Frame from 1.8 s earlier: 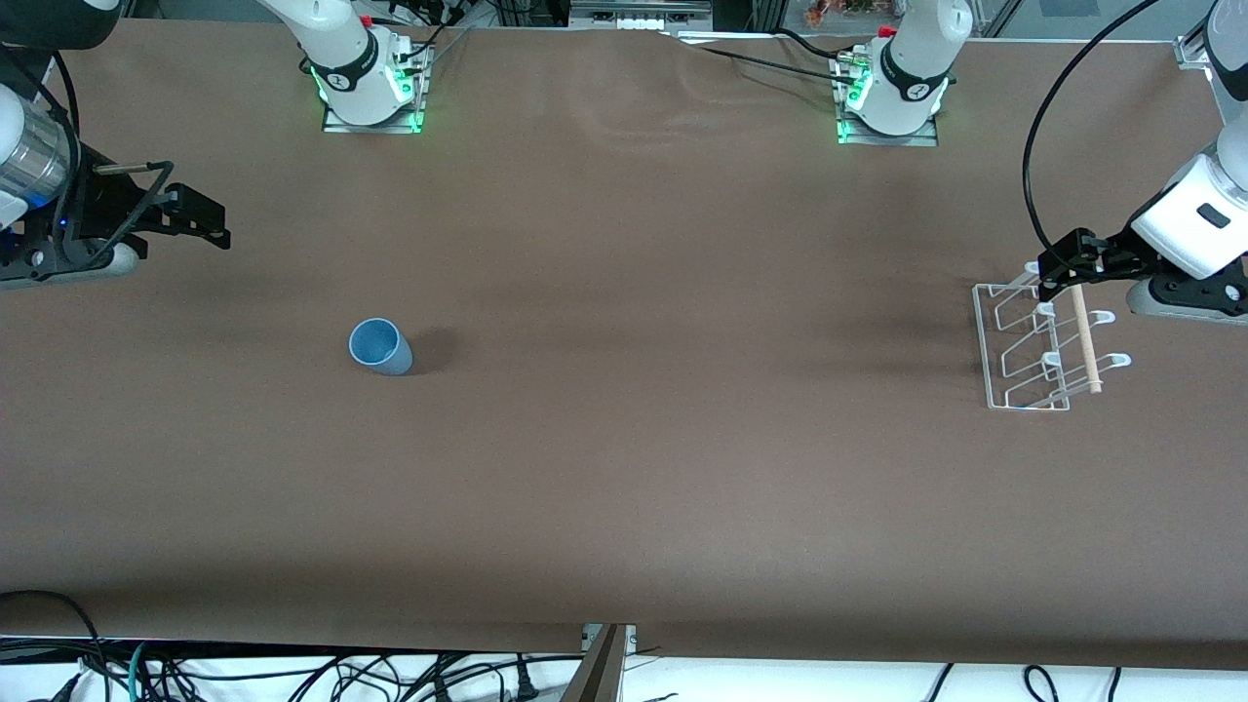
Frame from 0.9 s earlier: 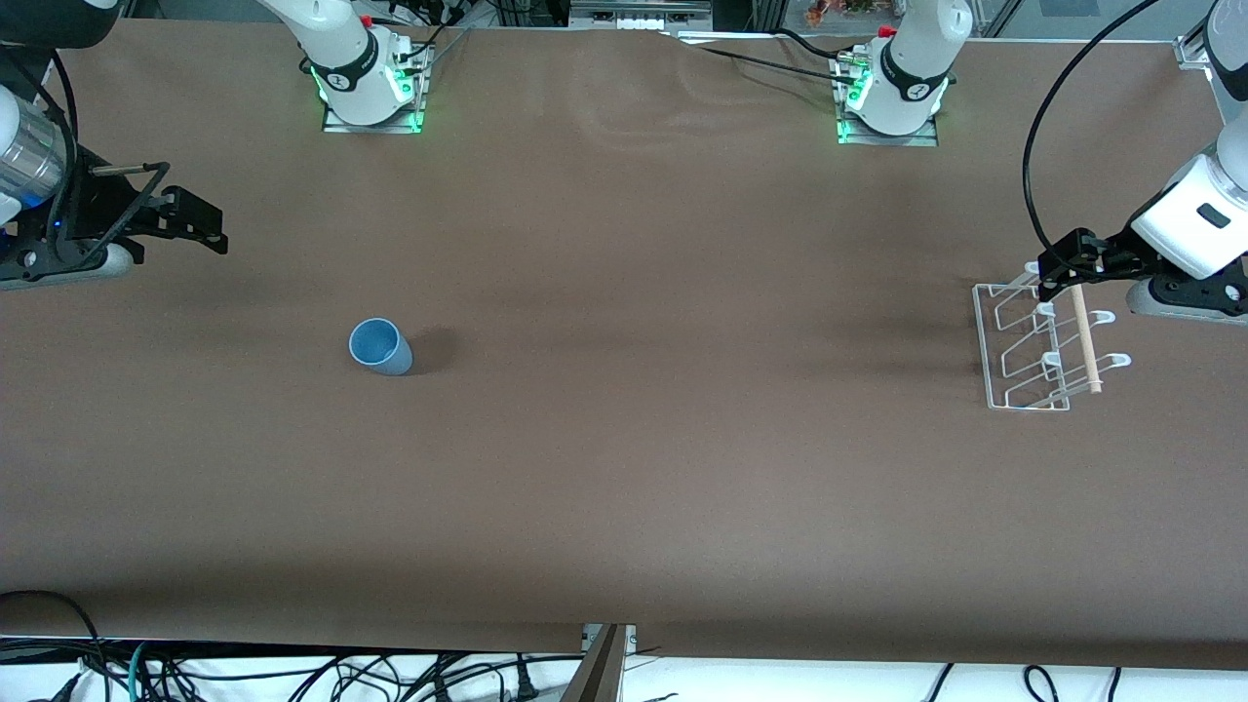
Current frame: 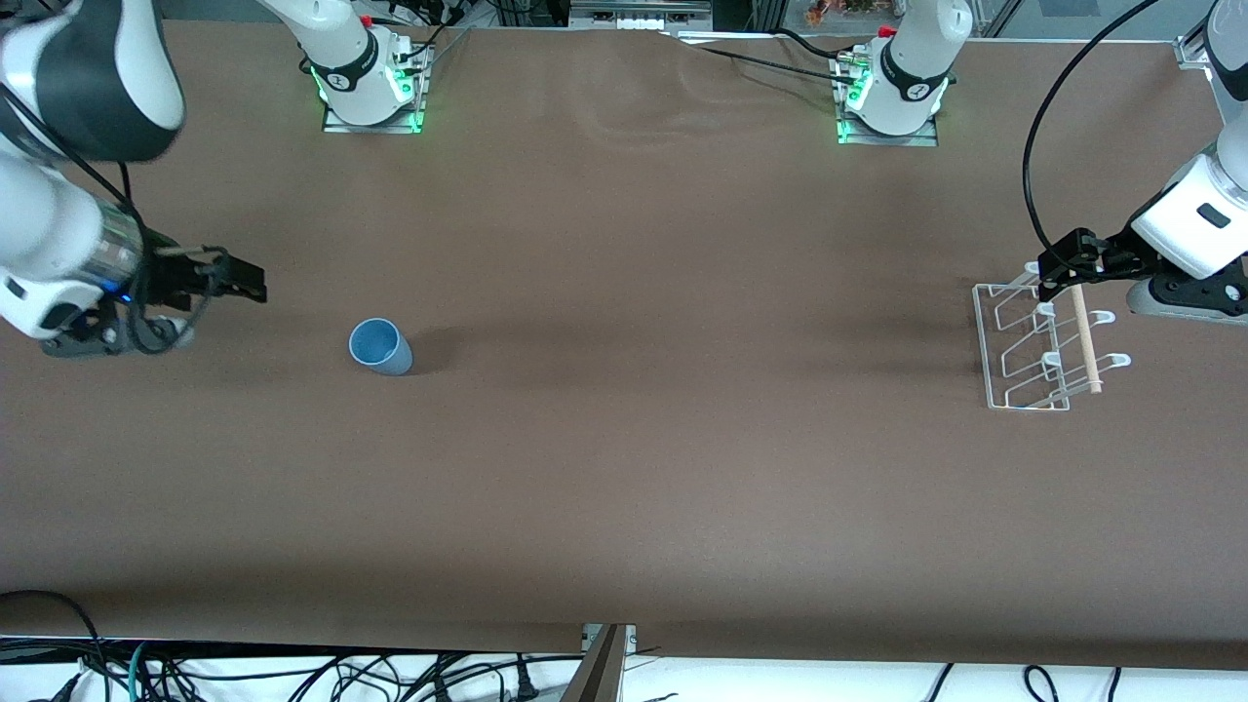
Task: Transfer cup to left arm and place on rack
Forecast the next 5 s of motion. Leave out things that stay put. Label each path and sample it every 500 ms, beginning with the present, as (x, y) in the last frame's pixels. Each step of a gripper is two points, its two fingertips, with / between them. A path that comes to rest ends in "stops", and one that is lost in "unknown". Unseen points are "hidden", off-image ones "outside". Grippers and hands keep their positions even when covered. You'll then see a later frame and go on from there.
blue plastic cup: (380, 347) (380, 347) (380, 347) (380, 347) (386, 351) (430, 340) (585, 330) (729, 319) (760, 303) (788, 289) (788, 290)
robot's left gripper: (1043, 294)/(1124, 303) (1043, 294)/(1124, 303) (1043, 294)/(1124, 303) (1043, 294)/(1124, 303) (1043, 294)/(1124, 303) (1038, 287)/(1119, 297) (975, 262)/(1041, 281) (925, 259)/(964, 311) (867, 265)/(874, 332) (825, 269)/(821, 338) (800, 267)/(795, 324)
robot's right gripper: (192, 304)/(261, 297) (271, 346)/(330, 338) (317, 353)/(370, 344) (337, 348)/(382, 340) (363, 352)/(366, 352) (399, 339)/(402, 339) (579, 312)/(582, 314) (722, 297)/(724, 300) (772, 268)/(774, 271) stops

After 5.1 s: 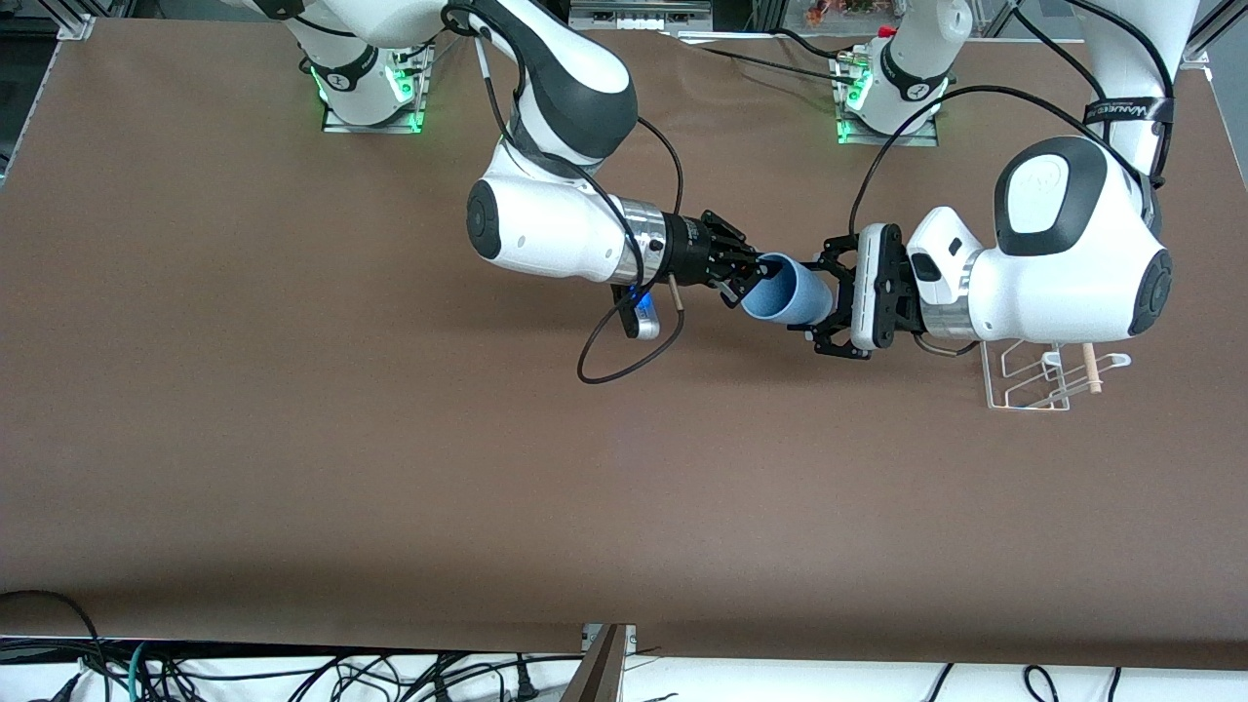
blue plastic cup: (788, 291) (792, 291) (826, 292) (912, 304) hidden hidden (1082, 248) (1062, 232) (1052, 237) hidden hidden
robot's left gripper: (799, 271)/(794, 323) (801, 271)/(796, 324) (839, 271)/(835, 323) (925, 278)/(930, 328) (1053, 276)/(1066, 325) (1137, 244)/(1163, 292) (1076, 238)/(1106, 278) (1056, 209)/(1085, 243) (1051, 224)/(1077, 255) (1042, 228)/(1074, 265) (1051, 238)/(1104, 267)
robot's right gripper: (775, 266)/(777, 269) (755, 274)/(767, 298) (654, 294)/(683, 347) (470, 276)/(508, 330) (320, 274)/(377, 309) (213, 284)/(276, 298) (187, 296)/(251, 298) (188, 265)/(259, 258) (176, 254)/(248, 247) (179, 263)/(254, 252) (180, 265)/(255, 253)

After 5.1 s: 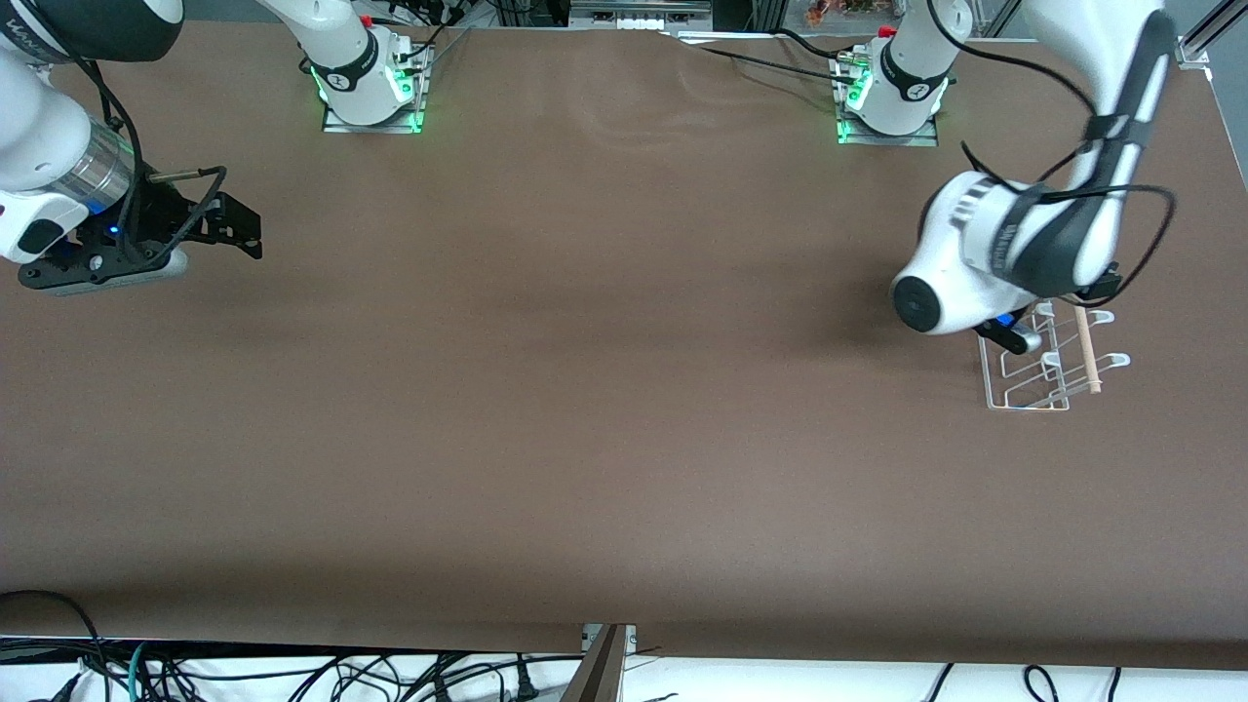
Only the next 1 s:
robot's left gripper: (1049, 239)/(1108, 266) (1010, 267)/(1087, 277) (999, 289)/(1079, 300)

